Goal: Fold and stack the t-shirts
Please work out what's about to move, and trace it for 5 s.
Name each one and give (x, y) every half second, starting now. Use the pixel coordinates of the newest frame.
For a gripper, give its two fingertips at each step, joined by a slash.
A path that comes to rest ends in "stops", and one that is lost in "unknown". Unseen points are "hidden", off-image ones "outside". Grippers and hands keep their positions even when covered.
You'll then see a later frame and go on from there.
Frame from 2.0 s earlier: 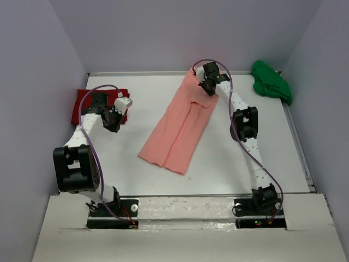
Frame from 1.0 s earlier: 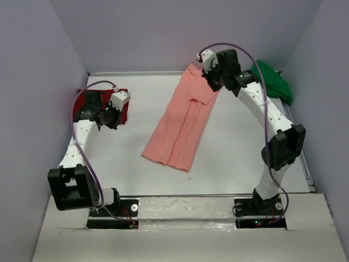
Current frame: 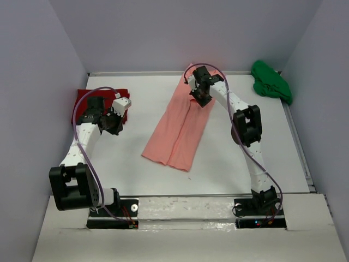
pink t-shirt: (183, 119) (183, 119) (194, 116) (205, 114) stops
robot's left gripper: (122, 129)/(122, 129) (123, 129)/(123, 129) (123, 131)/(123, 131) (125, 131)/(125, 131) (130, 130)/(130, 130) (153, 143)/(153, 143) (166, 153)/(166, 154) (174, 165)/(174, 166) (178, 160)/(178, 161) (183, 156)/(184, 159) (185, 156)/(186, 159)
robot's right gripper: (202, 107)/(202, 107) (205, 112)/(205, 112) (211, 102)/(211, 102) (219, 99)/(219, 99) (224, 100)/(224, 100) (233, 128)/(233, 128) (229, 143)/(234, 140) (224, 152)/(229, 150) (226, 153)/(231, 151) stops

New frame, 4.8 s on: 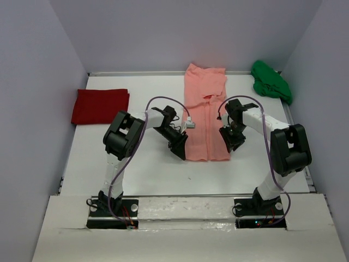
pink t-shirt: (205, 115) (205, 115) (205, 115) (205, 115) (205, 115) (205, 115) (205, 117) (205, 116) (205, 112) (205, 107) (204, 105)
robot's left gripper: (185, 156)/(186, 160) (186, 157)/(186, 157) (185, 156)/(185, 156) (183, 155)/(183, 155) (183, 154)/(183, 154) (182, 155)/(182, 155) (181, 156)/(181, 156) (181, 156)/(181, 156) (183, 145)/(183, 145) (183, 132)/(183, 132) (185, 123)/(185, 123)
robot's right gripper: (228, 152)/(232, 151) (228, 153)/(231, 151) (229, 155)/(231, 154) (226, 160)/(230, 158) (225, 159)/(226, 159) (226, 158)/(226, 158) (230, 156)/(230, 156) (231, 151)/(231, 151) (229, 143)/(229, 143) (230, 134)/(230, 134) (229, 122)/(229, 122)

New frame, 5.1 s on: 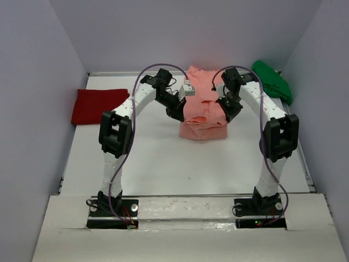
pink t-shirt: (204, 105) (204, 103) (204, 102) (205, 101) (205, 101) (205, 100) (205, 100) (205, 100) (205, 100) (205, 100) (208, 111)
robot's left gripper: (184, 120)/(184, 120) (182, 112)/(182, 112) (183, 110)/(183, 110) (184, 107)/(184, 107) (184, 106)/(184, 106) (182, 99)/(187, 110) (167, 91)/(175, 102) (133, 112)/(145, 121) (126, 112)/(139, 122) stops
robot's right gripper: (228, 121)/(228, 121) (227, 114)/(227, 114) (228, 111)/(228, 111) (228, 109)/(228, 109) (227, 109)/(227, 109) (224, 110)/(233, 105) (227, 95)/(237, 90) (221, 111)/(221, 111) (217, 120)/(217, 120) (218, 125)/(218, 125) (220, 141)/(220, 141)

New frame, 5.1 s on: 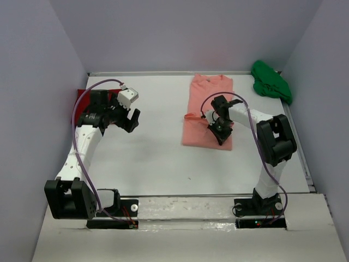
robot's left gripper: (125, 113)/(138, 123) (125, 114)/(140, 124) (126, 117)/(141, 126) (125, 118)/(140, 127) (123, 119)/(138, 129) (122, 119)/(137, 129) (120, 118)/(136, 128) (120, 118)/(135, 128) (119, 119)/(135, 128) (122, 118)/(137, 128) (161, 125)/(168, 132)
robot's right gripper: (220, 145)/(220, 145) (219, 122)/(219, 122) (214, 130)/(214, 130) (214, 125)/(214, 125) (227, 107)/(227, 107) (214, 106)/(214, 106) (195, 118)/(195, 118) (192, 116)/(192, 116) (193, 119)/(193, 119) (200, 113)/(203, 110) (228, 123)/(235, 120)

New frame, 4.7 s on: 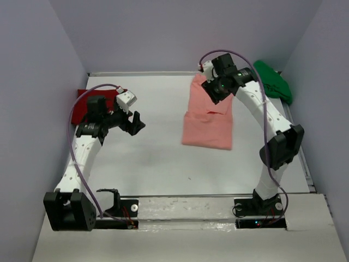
robot's left gripper: (134, 114)/(146, 124) (170, 140)/(175, 144) (181, 146)/(184, 148) (183, 142)/(186, 143) (186, 142)/(186, 143) (187, 143)/(187, 143) (186, 143)/(186, 143) (184, 142)/(184, 142) (184, 143)/(184, 143) (183, 144)/(183, 144) (182, 137)/(182, 137)
robot's right gripper: (214, 101)/(221, 95) (229, 134)/(235, 132) (230, 139)/(236, 137) (228, 144)/(234, 143) (227, 148)/(233, 146) (226, 151)/(232, 149) (228, 152)/(233, 151) (226, 150)/(231, 149) (224, 146)/(227, 145) (228, 147)/(228, 147) (235, 146)/(235, 146)

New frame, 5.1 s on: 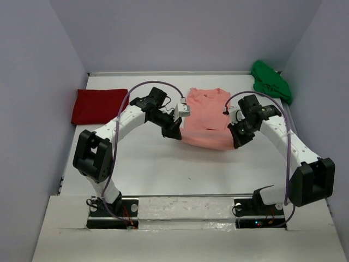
pink t-shirt: (209, 120) (209, 126) (208, 123) (208, 121) (208, 120) (208, 116) (208, 108) (209, 105) (210, 107) (212, 113) (212, 118)
robot's left gripper: (182, 139)/(182, 139) (180, 146)/(180, 146) (183, 143)/(183, 143) (183, 129)/(183, 129) (184, 119)/(184, 119) (185, 110)/(185, 110) (184, 102)/(184, 102) (184, 102)/(184, 102) (183, 112)/(183, 112) (183, 131)/(183, 131) (185, 123)/(185, 123)
robot's right gripper: (236, 147)/(236, 147) (237, 152)/(237, 152) (238, 149)/(238, 149) (236, 134)/(236, 134) (236, 122)/(236, 122) (235, 115)/(235, 115) (236, 103)/(236, 103) (238, 102)/(238, 102) (241, 114)/(241, 114) (241, 132)/(241, 132) (243, 130)/(243, 130)

